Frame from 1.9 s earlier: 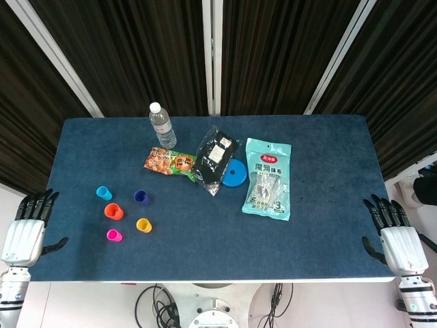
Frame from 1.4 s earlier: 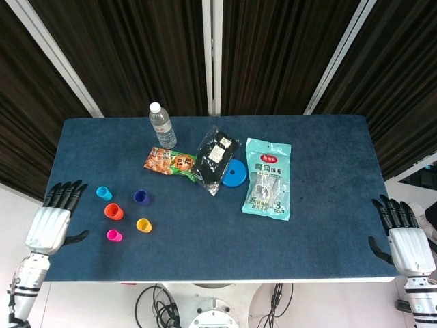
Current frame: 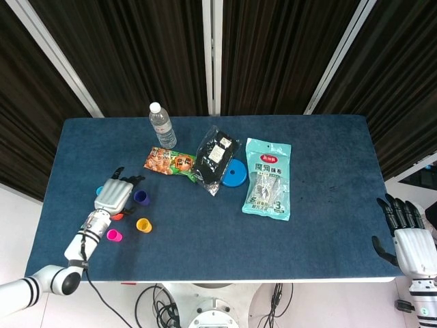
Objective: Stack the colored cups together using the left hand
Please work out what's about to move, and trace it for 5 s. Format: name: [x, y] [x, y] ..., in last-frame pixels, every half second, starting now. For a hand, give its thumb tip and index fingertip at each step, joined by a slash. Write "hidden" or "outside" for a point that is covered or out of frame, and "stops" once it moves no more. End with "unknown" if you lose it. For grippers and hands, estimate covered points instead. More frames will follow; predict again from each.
dark blue cup: [141, 197] [141, 197] [141, 197] [139, 196] [123, 202] [109, 209] [111, 209] [112, 210] hidden [112, 210] [112, 210]
left robot hand: [135, 208]/[144, 178] [138, 207]/[146, 184] [140, 206]/[146, 188] [138, 204]/[142, 188] [124, 210]/[126, 193] [111, 217]/[112, 200] [111, 217]/[113, 195] [122, 222]/[129, 194] [141, 231]/[152, 205] [144, 236]/[156, 210] [143, 234]/[151, 214]

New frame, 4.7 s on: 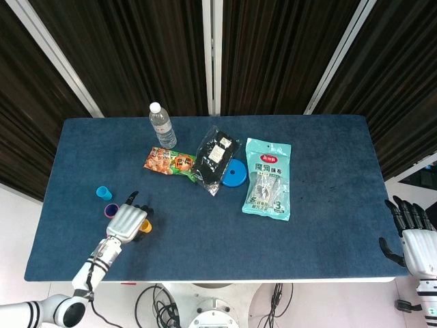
yellow cup: [144, 225] [144, 225] [134, 213] [116, 210] [106, 208] [112, 210] stops
left robot hand: [143, 234]/[152, 213] [143, 234]/[151, 215] [136, 221]/[139, 204] [119, 217]/[121, 200] [111, 217]/[111, 198] [110, 213]/[114, 187] [103, 197]/[104, 171] [104, 200]/[105, 178] [106, 201]/[107, 183] [108, 199]/[107, 186] [112, 193]/[110, 180]

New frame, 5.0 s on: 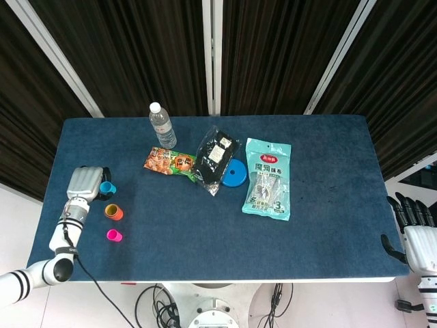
light blue cup: [107, 188] [104, 199] [105, 205] [109, 209] stops
pink cup: [114, 236] [114, 236] [114, 236] [114, 236] [114, 236] [114, 236] [114, 236] [114, 236] [112, 232] [109, 221] [105, 211]
left robot hand: [112, 193]/[110, 180] [107, 205]/[107, 190] [108, 211]/[108, 196] [111, 214]/[113, 194] [114, 223]/[119, 191] [110, 241]/[115, 212] [114, 250]/[119, 225] [117, 246]/[120, 226] [116, 239]/[116, 223] [113, 227]/[112, 214] [111, 217]/[110, 203]

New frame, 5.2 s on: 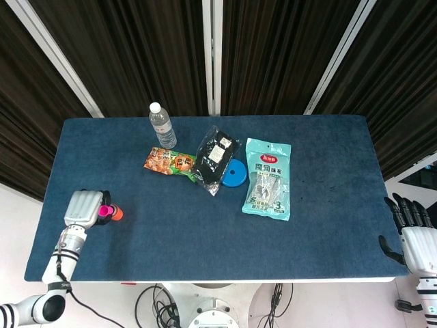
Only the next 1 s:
left robot hand: [111, 217]/[109, 203] [111, 213]/[112, 188] [84, 230]/[81, 191]
right robot hand: [381, 236]/[385, 197] [380, 237]/[384, 198] [390, 245]/[393, 207]

